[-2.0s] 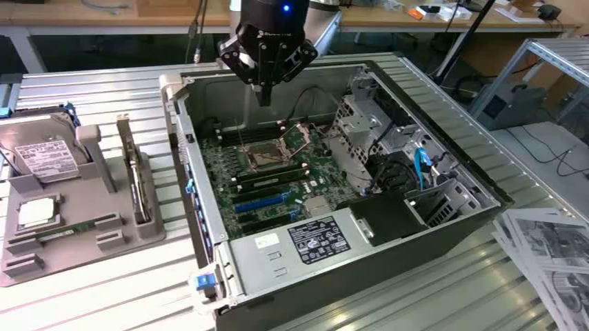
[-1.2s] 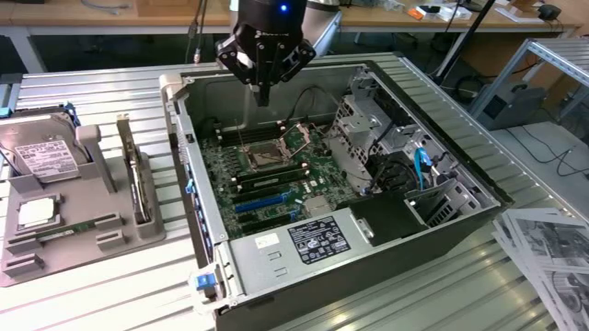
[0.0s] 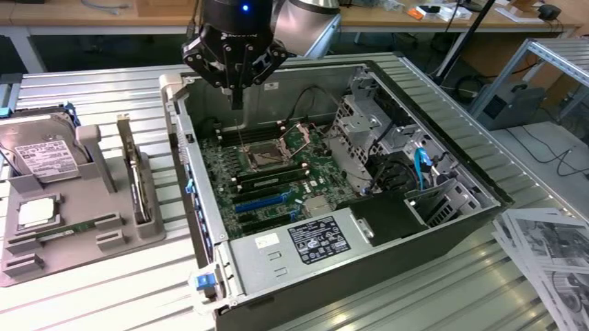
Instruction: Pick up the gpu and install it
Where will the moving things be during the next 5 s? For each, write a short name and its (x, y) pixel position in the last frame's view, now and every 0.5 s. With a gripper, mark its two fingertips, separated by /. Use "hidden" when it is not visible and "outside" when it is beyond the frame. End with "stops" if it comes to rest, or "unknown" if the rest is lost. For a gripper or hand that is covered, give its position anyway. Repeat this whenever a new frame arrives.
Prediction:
gripper: (236, 104)/(235, 104) (229, 105)/(229, 105) (217, 107)/(216, 107) (207, 109)/(207, 109) (195, 111)/(195, 111) (183, 113)/(183, 113) (167, 115)/(167, 115) (159, 116)/(158, 116) (157, 117)/(156, 117) (152, 117)/(152, 117) (146, 118)/(145, 118)

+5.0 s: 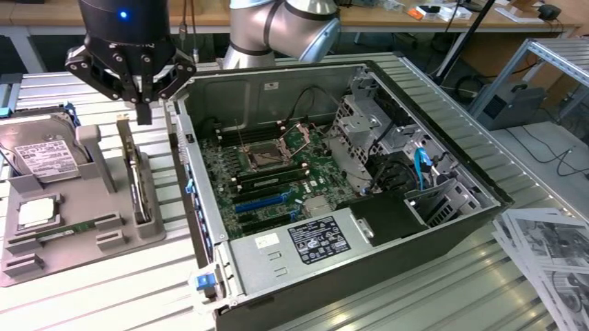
gripper: (146, 118)/(145, 118) (137, 120)/(137, 120) (128, 121)/(128, 121) (122, 122)/(121, 122) (122, 122)/(121, 122) (122, 122)/(121, 122) (127, 122)/(116, 122) (134, 121)/(109, 122) stops

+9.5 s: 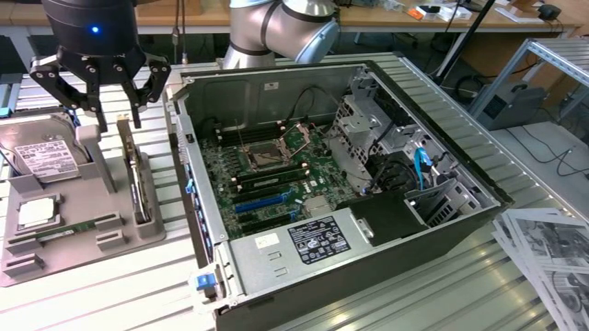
gripper: (135, 122)/(105, 126) (135, 124)/(106, 128) (136, 128)/(107, 131) (137, 130)/(108, 133) (137, 130)/(108, 133) (140, 129)/(104, 133) (142, 128)/(101, 133) (142, 129)/(101, 134) (144, 130)/(103, 135) stops

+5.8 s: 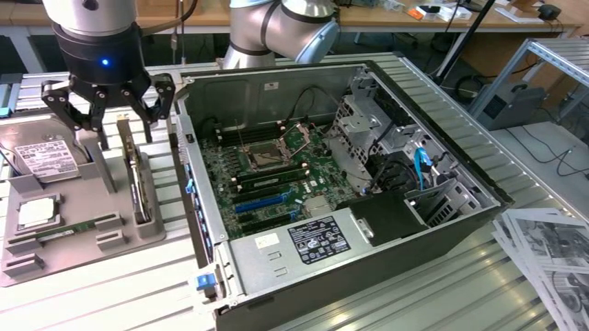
gripper: (146, 138)/(107, 144) (147, 140)/(108, 146) (148, 144)/(109, 150) (149, 147)/(111, 154) (149, 150)/(112, 156) (150, 154)/(113, 161) (151, 157)/(115, 163) (152, 159)/(115, 165) stops

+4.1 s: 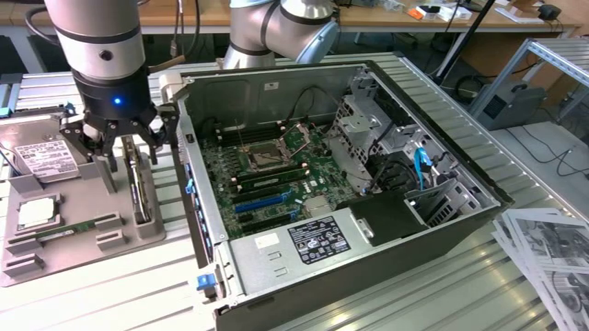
gripper: (152, 160)/(116, 166) (152, 162)/(116, 168) (152, 163)/(116, 170) (153, 166)/(116, 172) (153, 167)/(117, 174) (153, 167)/(117, 174) (154, 170)/(118, 177) (154, 171)/(118, 178) (155, 174)/(120, 181) (156, 177)/(121, 184) (156, 179)/(122, 186)

